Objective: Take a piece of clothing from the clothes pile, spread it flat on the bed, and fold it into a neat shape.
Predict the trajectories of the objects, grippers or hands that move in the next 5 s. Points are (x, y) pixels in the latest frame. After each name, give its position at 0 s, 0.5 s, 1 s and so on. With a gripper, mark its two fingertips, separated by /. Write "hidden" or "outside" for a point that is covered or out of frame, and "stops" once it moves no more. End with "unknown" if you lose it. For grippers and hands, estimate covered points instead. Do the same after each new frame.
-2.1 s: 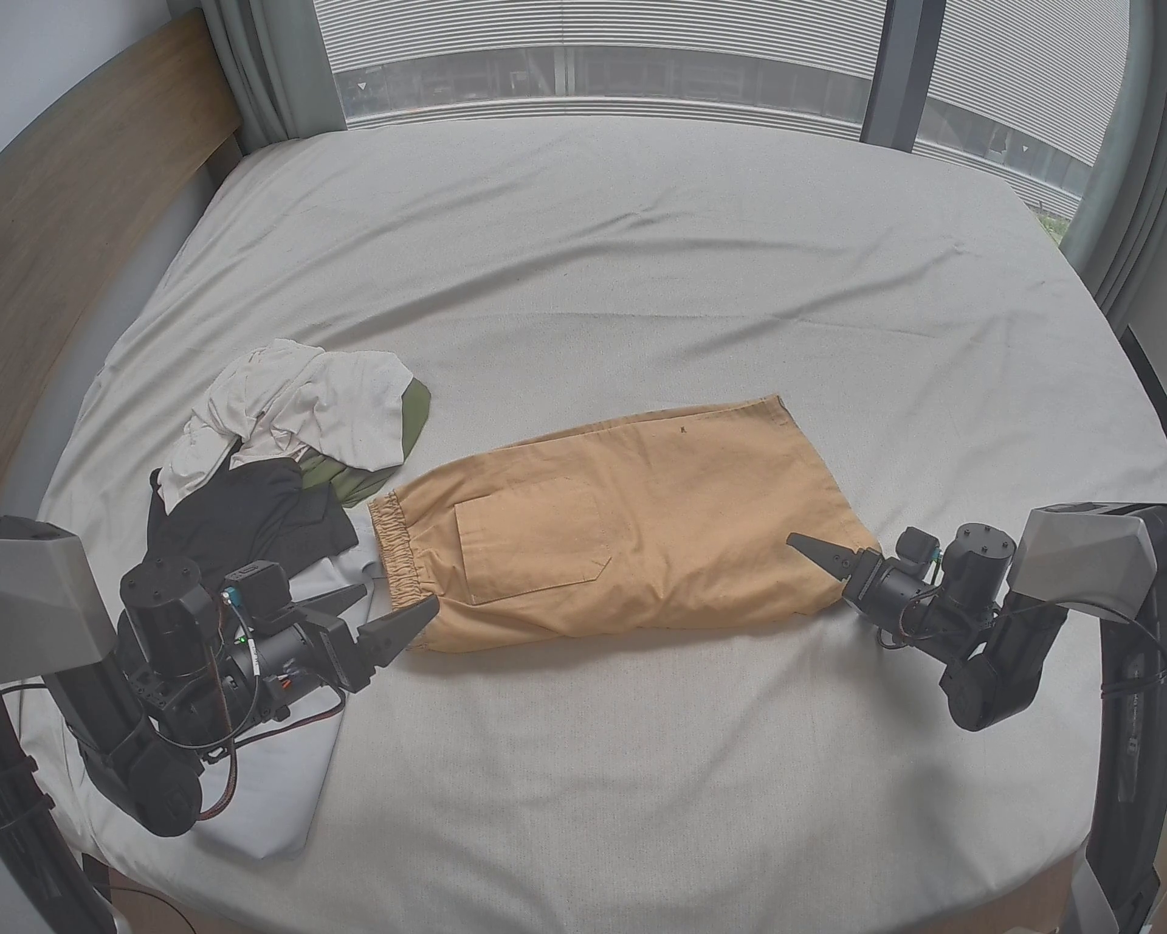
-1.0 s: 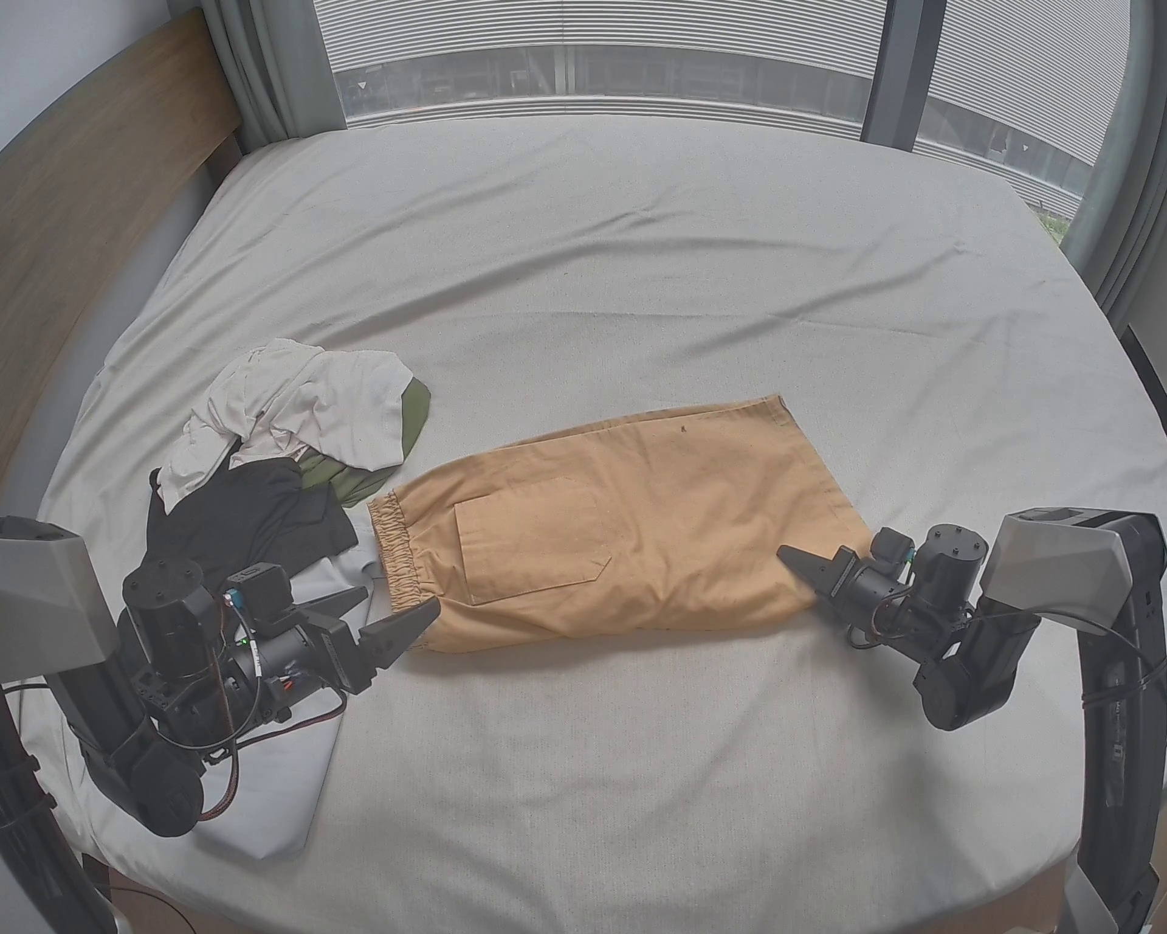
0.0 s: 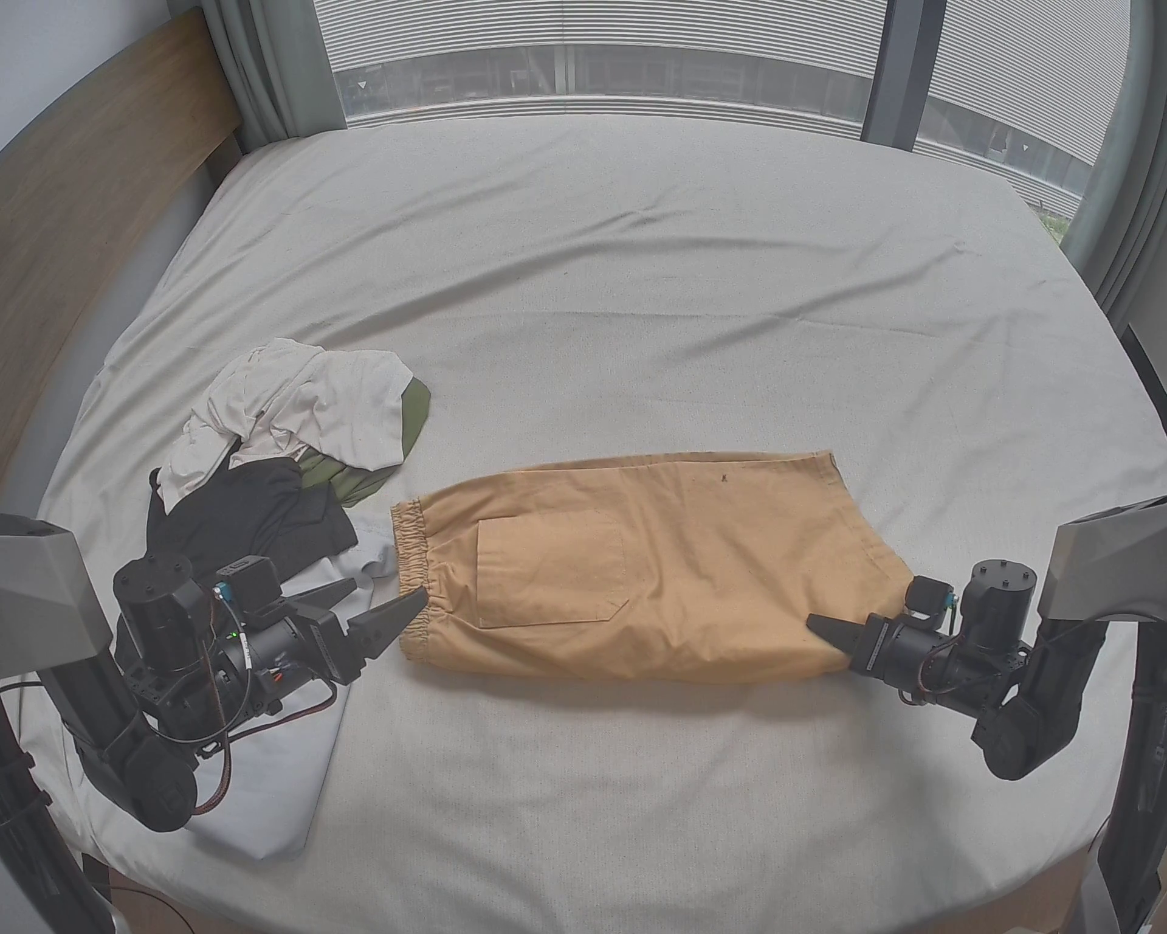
tan shorts: (651, 571) (678, 603) (706, 634) (723, 655) stops
robot's left gripper: (354, 581)/(422, 593) (355, 583)/(423, 595) (358, 590)/(427, 602) (359, 590)/(427, 603) (359, 589)/(427, 602) (369, 617)/(437, 630) (429, 682)/(492, 682) (460, 711)/(524, 712) (485, 705)/(547, 703) (505, 674)/(560, 656) (514, 665)/(565, 641)
robot's right gripper: (815, 619)/(819, 620) (844, 676)/(848, 676) (883, 708)/(887, 708) (888, 724)/(894, 724) (926, 688)/(974, 700) (953, 591)/(996, 600) (887, 541)/(930, 537) (888, 539)/(931, 535) (883, 543)/(926, 538) (877, 549)/(920, 543) (871, 556)/(915, 549)

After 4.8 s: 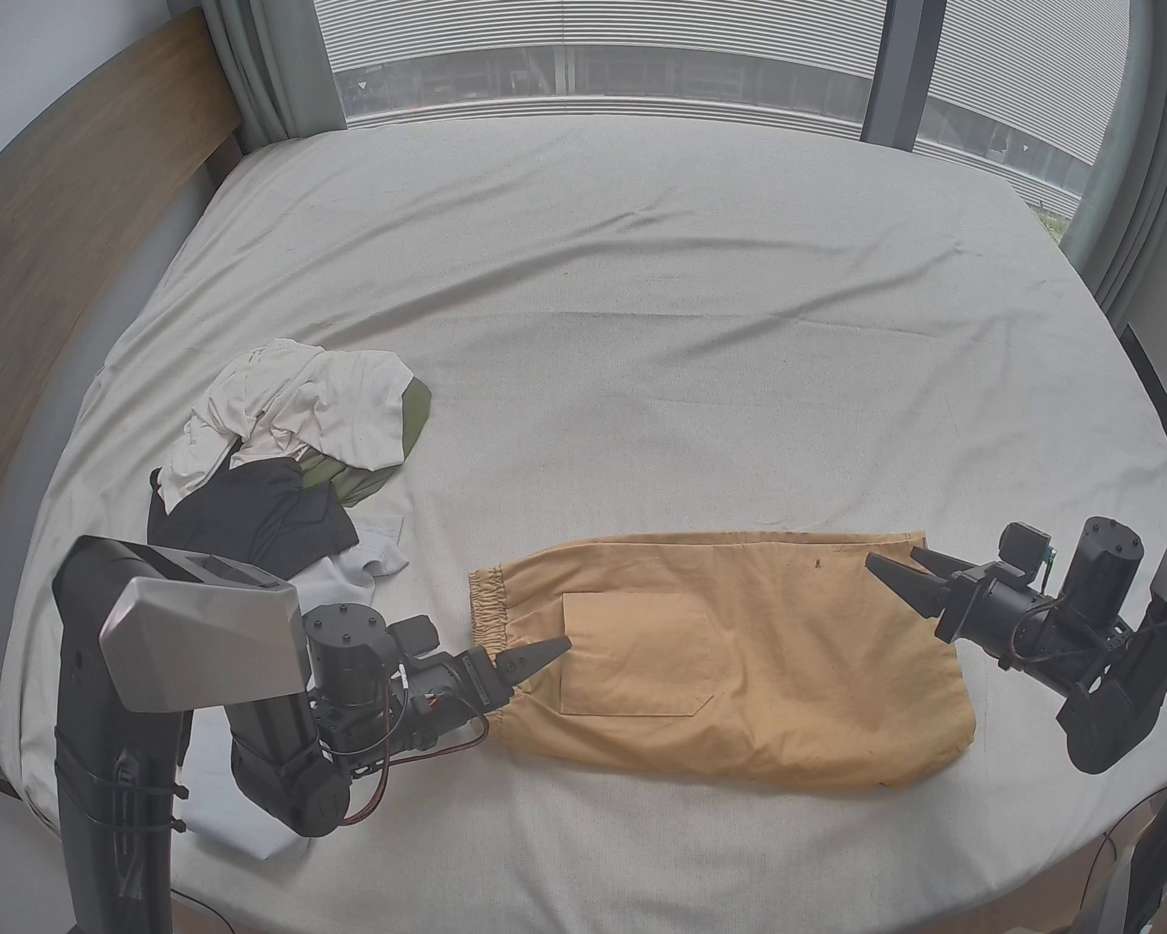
tan shorts: (726, 660) (728, 660) (713, 675) (675, 699) (631, 713) (582, 717) (599, 716) (619, 715) (648, 714) (673, 713) (684, 713)
robot's left gripper: (513, 665)/(565, 641) (531, 661)/(540, 657) (506, 694)/(514, 691) (454, 714)/(462, 711) (401, 715)/(408, 712) (340, 704)/(345, 701) (373, 698)/(378, 695) (463, 685)/(469, 685) (539, 674)/(545, 674) (607, 685)/(614, 686) (651, 667)/(659, 668)
robot's right gripper: (872, 555)/(916, 548) (870, 559)/(914, 552) (867, 568)/(911, 560) (864, 573)/(909, 565) (862, 578)/(906, 570) (860, 579)/(905, 572) (860, 581)/(905, 573) (860, 580)/(905, 573) stops

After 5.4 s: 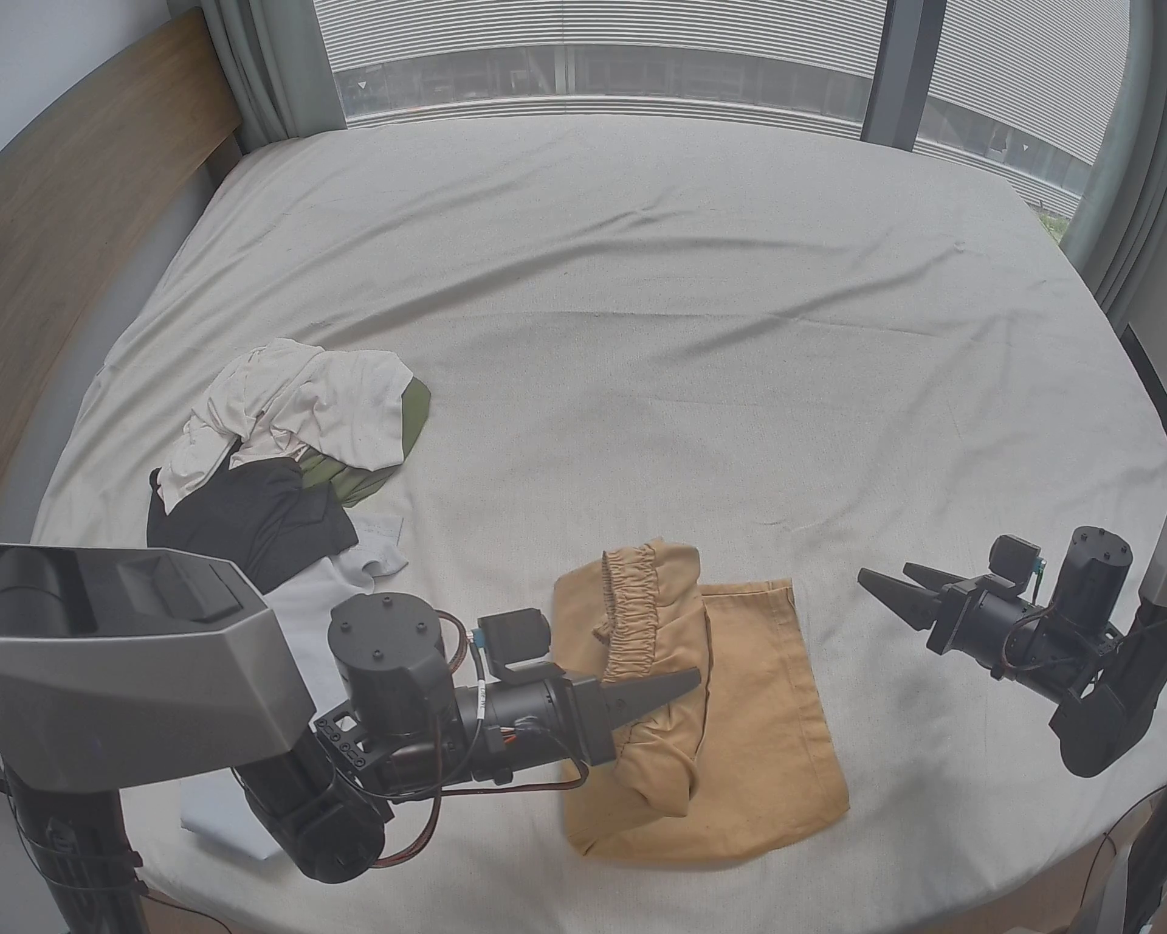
robot's left gripper: (690, 675)/(698, 676) (725, 677)/(734, 678) (706, 690)/(766, 696) (688, 694)/(756, 700) (541, 662)/(604, 663) (425, 655)/(489, 677) (399, 663)/(460, 681) stops
robot's right gripper: (864, 569)/(909, 563) (867, 563)/(911, 558) (868, 562)/(911, 557) (868, 566)/(912, 561) (859, 603)/(902, 598) (845, 685)/(887, 678) (831, 733)/(879, 725) (805, 762)/(855, 754) (770, 768)/(819, 767) (747, 766)/(795, 767) (745, 769)/(789, 769)

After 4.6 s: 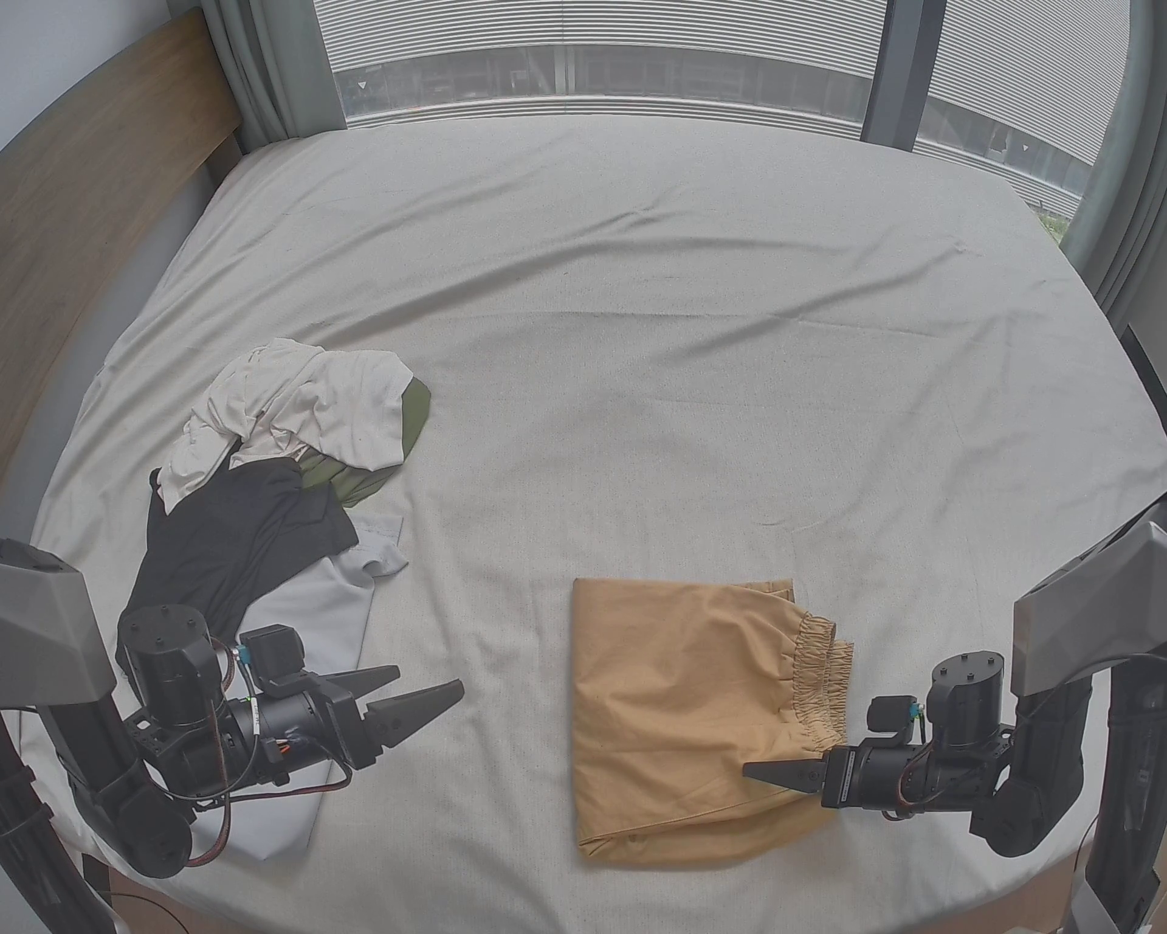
tan shorts: (707, 722) (707, 722) (702, 721) (696, 722) (698, 702) (710, 638) (729, 546) (735, 459) (737, 374) (736, 322) (730, 360)
robot's right gripper: (746, 765)/(794, 767) (752, 771)/(782, 771) (763, 770)/(770, 770) (740, 793)/(748, 788) (752, 710)/(760, 706) (752, 588)/(759, 585) (785, 482)/(791, 482) (794, 396)/(799, 399) (787, 302)/(794, 306) (777, 267)/(782, 272) (768, 308)/(774, 313)

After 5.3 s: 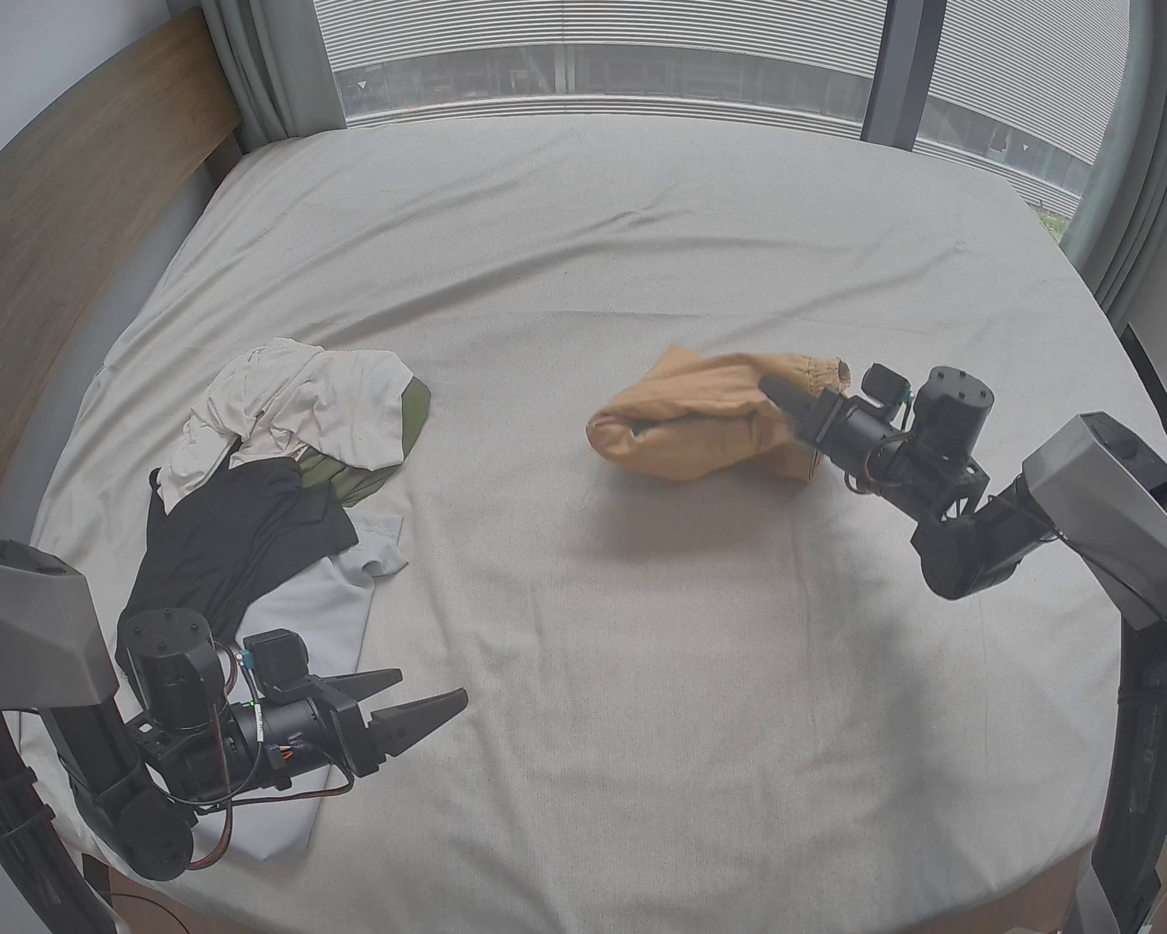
tan shorts: (722, 416) (719, 449) (717, 469) stops
robot's left gripper: (399, 673)/(462, 697) (399, 672)/(462, 697) (399, 673)/(461, 697) (401, 669)/(464, 694) (382, 639)/(435, 686) (251, 719)/(261, 818) (173, 850)/outside (137, 831)/(188, 924) (89, 792)/(154, 845) (37, 770)/(121, 817) (40, 778)/(124, 821)
robot's right gripper: (765, 393)/(771, 397) (745, 514)/(751, 516) (743, 540)/(753, 543) (777, 549)/(819, 561) (913, 560)/(944, 563) (1036, 623)/(1043, 598) (1067, 828)/(1092, 745) (1091, 778)/(1148, 736) (1096, 776)/(1157, 739) stops

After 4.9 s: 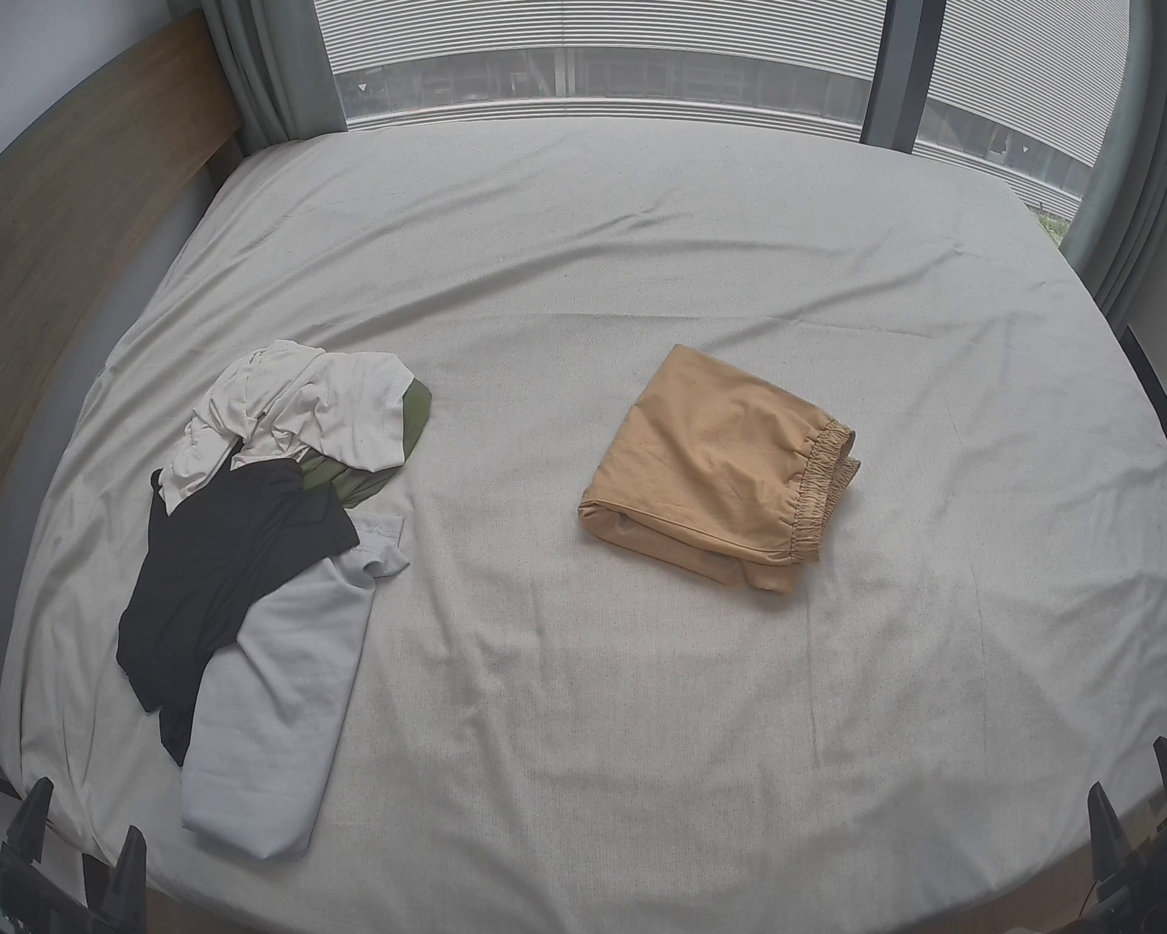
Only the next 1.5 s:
robot's left gripper: (48, 779)/(131, 827) (71, 789)/(150, 847) (60, 784)/(145, 837) (58, 783)/(142, 835)

